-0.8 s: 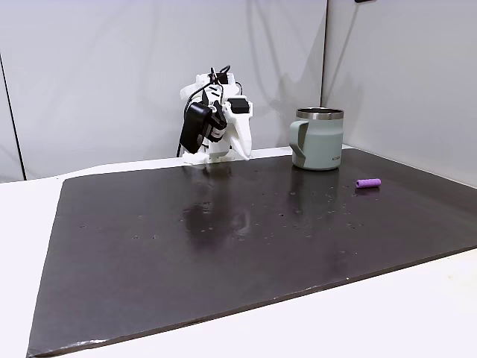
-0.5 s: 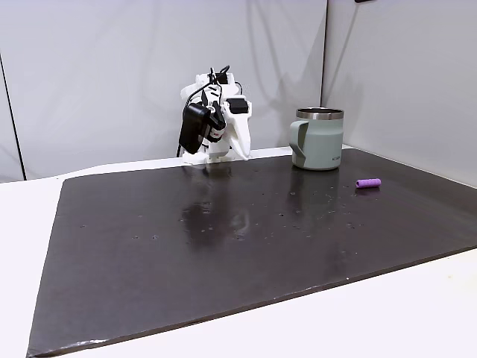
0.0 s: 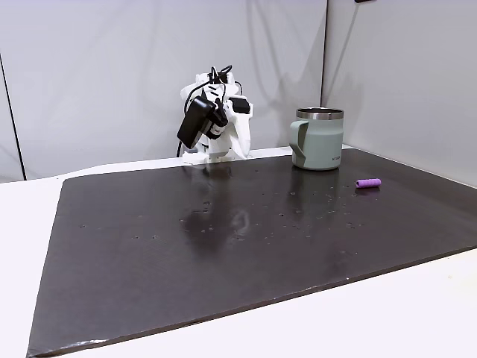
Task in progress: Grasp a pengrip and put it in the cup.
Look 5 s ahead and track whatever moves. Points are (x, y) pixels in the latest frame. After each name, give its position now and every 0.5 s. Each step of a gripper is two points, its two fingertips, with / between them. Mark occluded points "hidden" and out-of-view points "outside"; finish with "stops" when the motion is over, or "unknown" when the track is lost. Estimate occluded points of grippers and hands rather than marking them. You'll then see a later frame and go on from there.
white robot gripper: (244, 159)/(247, 157) (252, 124)/(256, 122) (263, 102)/(267, 100) (287, 132)/(291, 130) (314, 161)/(319, 158) (341, 180)/(345, 177) (360, 183)/(364, 180) (365, 177)/(368, 175) (366, 171)/(369, 169) (369, 163)/(373, 160) (368, 162)/(372, 157)

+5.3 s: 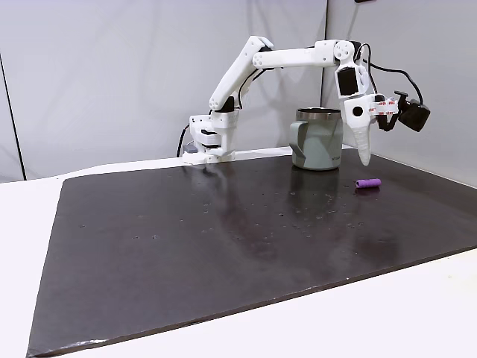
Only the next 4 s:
purple pen grip: (368, 183) (368, 183) (367, 182) (363, 163) (359, 145) (353, 111) (343, 92) (324, 95) hidden
white robot gripper: (366, 166)/(368, 160) (372, 178)/(373, 172) (366, 187)/(367, 181) (362, 169)/(364, 163) (358, 150)/(362, 145) (353, 116)/(356, 110) (343, 96)/(346, 92) (324, 100)/(328, 95) (325, 101)/(332, 95)

